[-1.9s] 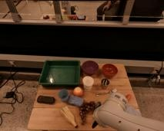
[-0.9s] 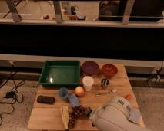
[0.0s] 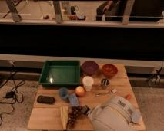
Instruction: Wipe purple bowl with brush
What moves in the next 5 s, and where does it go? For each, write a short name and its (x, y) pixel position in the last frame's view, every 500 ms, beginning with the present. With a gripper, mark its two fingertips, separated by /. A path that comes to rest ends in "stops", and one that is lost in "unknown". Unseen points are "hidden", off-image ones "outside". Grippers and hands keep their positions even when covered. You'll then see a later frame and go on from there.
black dish brush: (87, 114) (85, 112) (85, 112) (82, 106) (80, 102) hidden (82, 90) (82, 87) (85, 79) (86, 75) (86, 72)
robot's right gripper: (94, 118)/(92, 117) (97, 115)/(96, 113) (97, 114)/(96, 113) (91, 106)/(90, 105) (90, 98)/(89, 97) (92, 87)/(91, 86) (92, 87)/(91, 86) (91, 84)/(89, 83) (90, 73)/(89, 72) (92, 70)/(91, 69) (91, 69)/(90, 68)

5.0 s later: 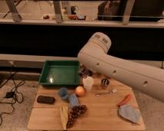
black dish brush: (86, 72) (88, 64) (89, 64) (90, 64) (90, 64) (90, 63) (92, 64) (95, 65) (95, 65) (93, 64) (92, 63)
robot's right gripper: (91, 69)/(90, 68) (92, 60)/(91, 59) (94, 59)/(93, 58) (94, 59)/(93, 58) (93, 59)/(93, 58) (94, 58)/(93, 57) (96, 59)/(95, 58) (99, 59)/(98, 59) (99, 59)/(98, 59) (95, 58)/(94, 58) (95, 58)/(94, 58)

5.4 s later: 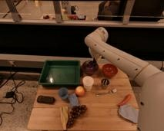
black dish brush: (92, 63) (92, 63) (92, 63) (92, 63) (92, 63) (93, 63) (93, 63) (90, 63) (89, 64) (89, 65) (90, 66)
robot's right gripper: (95, 58)/(94, 58) (95, 58)/(94, 58) (95, 58)/(94, 58) (95, 58)/(94, 58) (95, 58)/(94, 58) (96, 58)/(95, 57) (96, 58)/(95, 57) (93, 58)/(92, 58) (92, 59)/(91, 58) (92, 60)/(91, 59) (93, 62)/(92, 61)

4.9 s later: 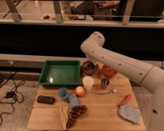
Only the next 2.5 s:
black dish brush: (89, 66) (92, 66) (94, 65) (93, 65) (90, 64) (89, 63)
robot's right gripper: (93, 62)/(92, 61) (95, 61)/(94, 61) (97, 60)/(96, 59) (98, 59)/(97, 58) (95, 58)/(94, 57) (89, 58)/(88, 58)

